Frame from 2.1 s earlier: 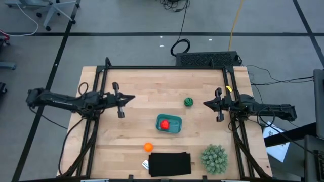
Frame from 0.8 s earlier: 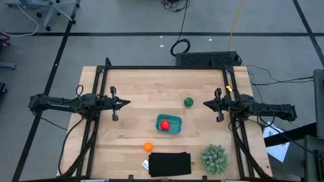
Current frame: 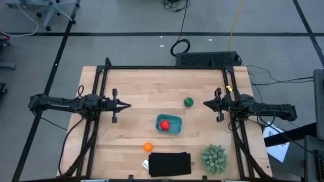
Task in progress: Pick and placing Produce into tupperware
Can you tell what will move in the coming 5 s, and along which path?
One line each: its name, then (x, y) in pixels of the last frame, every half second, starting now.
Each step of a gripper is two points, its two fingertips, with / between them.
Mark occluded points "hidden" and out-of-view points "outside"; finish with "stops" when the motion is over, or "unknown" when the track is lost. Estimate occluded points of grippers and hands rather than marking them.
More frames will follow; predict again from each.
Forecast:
robot's right gripper: (203, 104)/(203, 104) (203, 98)/(203, 98) (196, 87)/(196, 87) (187, 79)/(187, 79) (187, 78)/(187, 78) (191, 85)/(191, 85) (192, 86)/(192, 86) (193, 90)/(193, 90) (190, 93)/(190, 93) (186, 95)/(191, 90) (185, 97)/(193, 90)

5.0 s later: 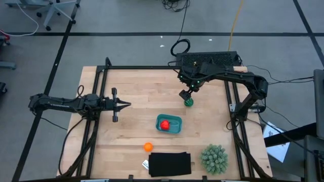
green toy watermelon: (188, 102) (188, 102) (188, 102) (188, 102) (188, 102) (188, 102) (188, 102) (187, 100) (185, 96) (183, 93) (181, 95)
robot's right gripper: (185, 97)/(193, 90) (187, 103)/(194, 97) (184, 102)/(192, 97) (184, 103)/(192, 98) (184, 105)/(192, 100) (183, 105)/(190, 99) (184, 105)/(190, 100) (183, 104)/(189, 99) (183, 100)/(189, 95) (181, 96)/(186, 90) (181, 99)/(184, 92)

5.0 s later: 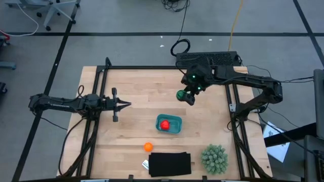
green toy watermelon: (181, 95) (181, 96) (178, 103) (176, 110) (174, 113) (173, 116) (174, 120) (174, 122) (174, 123) stops
robot's right gripper: (181, 99)/(184, 92) (182, 101)/(184, 92) (181, 108)/(180, 98) (177, 116)/(175, 106) (174, 119)/(172, 109) (171, 122)/(171, 113) (173, 125)/(171, 116) (174, 127)/(172, 118) (174, 127)/(172, 117) (173, 129)/(170, 120) (174, 130)/(171, 121)

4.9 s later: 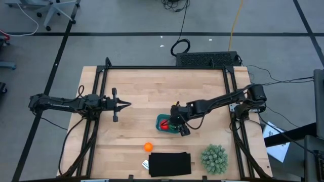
robot's right gripper: (174, 130)/(171, 121) (174, 131)/(171, 122) (174, 130)/(172, 121) (174, 130)/(172, 120) (173, 130)/(171, 120) (173, 127)/(171, 116) (171, 125)/(169, 114) (169, 114)/(168, 113) (174, 107)/(174, 107) (175, 110)/(175, 110) (177, 113)/(177, 113)

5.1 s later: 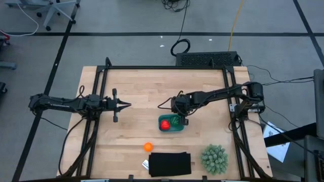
green toy watermelon: (175, 121) (175, 122) (176, 122) (176, 123) (176, 124) (175, 126) stops
robot's right gripper: (177, 113)/(177, 113) (177, 114)/(177, 114) (177, 107)/(177, 107) (178, 100)/(178, 100) (185, 97)/(185, 97) (198, 101)/(198, 101) (199, 96)/(199, 96) (200, 98)/(200, 98) stops

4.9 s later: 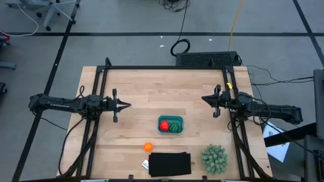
robot's left gripper: (131, 105)/(131, 106) (131, 105)/(131, 106) (132, 103)/(132, 104) (140, 111)/(140, 112) (143, 122)/(143, 123) (146, 121)/(146, 122) (150, 123)/(149, 127) (157, 127)/(153, 138) (152, 134)/(147, 147) (151, 138)/(146, 152) (151, 141)/(146, 154)

